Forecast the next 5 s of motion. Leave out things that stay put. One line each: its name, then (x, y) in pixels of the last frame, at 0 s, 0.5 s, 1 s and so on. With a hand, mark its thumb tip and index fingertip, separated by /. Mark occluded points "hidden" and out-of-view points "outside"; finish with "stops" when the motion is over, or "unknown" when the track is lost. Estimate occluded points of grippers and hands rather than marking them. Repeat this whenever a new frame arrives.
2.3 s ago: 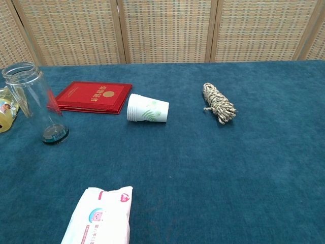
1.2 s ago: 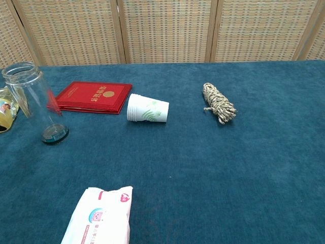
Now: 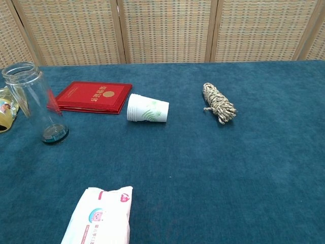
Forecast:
metal tea strainer: hidden hidden hidden hidden (1, 56) (11, 59) (18, 65) (20, 71) (22, 76) stops
left robot hand: outside outside outside outside outside (15, 53)/(14, 49) (16, 57)/(15, 53) (16, 61)/(23, 55) (14, 64)/(34, 52) (5, 44)/(30, 19) outside

